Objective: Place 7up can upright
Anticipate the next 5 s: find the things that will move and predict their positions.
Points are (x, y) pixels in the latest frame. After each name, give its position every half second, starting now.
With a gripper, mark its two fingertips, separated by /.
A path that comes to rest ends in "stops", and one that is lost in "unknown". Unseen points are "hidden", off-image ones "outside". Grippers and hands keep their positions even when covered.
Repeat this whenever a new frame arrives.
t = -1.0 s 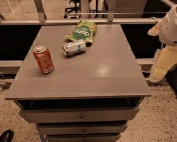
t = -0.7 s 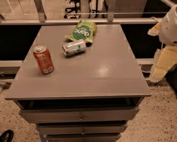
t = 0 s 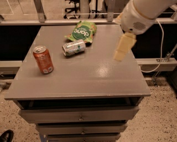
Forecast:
robot gripper with yellow fingers: (117, 60)/(116, 21) (103, 58)/(104, 21) (98, 57)/(101, 20) (79, 55)/(83, 22) (64, 56)/(71, 27) (62, 58)/(68, 30) (65, 58)/(70, 33) (69, 58)/(73, 34) (72, 59)/(75, 36) (72, 58)/(74, 39) (71, 57)/(73, 42)

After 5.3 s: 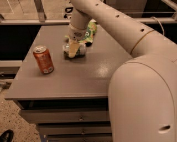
silver and green 7up can: (75, 50) (80, 44) (84, 40) (93, 35) (100, 33) (102, 34) (103, 35) (110, 40) (113, 46) (114, 50) (115, 52)
robot gripper with yellow fingers: (71, 57)/(72, 44) (75, 51)/(77, 39) (79, 46)/(82, 34) (86, 40)/(90, 29) (95, 37)/(98, 27) (96, 38)/(99, 27) (97, 39)/(100, 28) (105, 43)/(107, 33) (108, 48)/(111, 39) (109, 51)/(111, 43) (110, 54)/(112, 45)

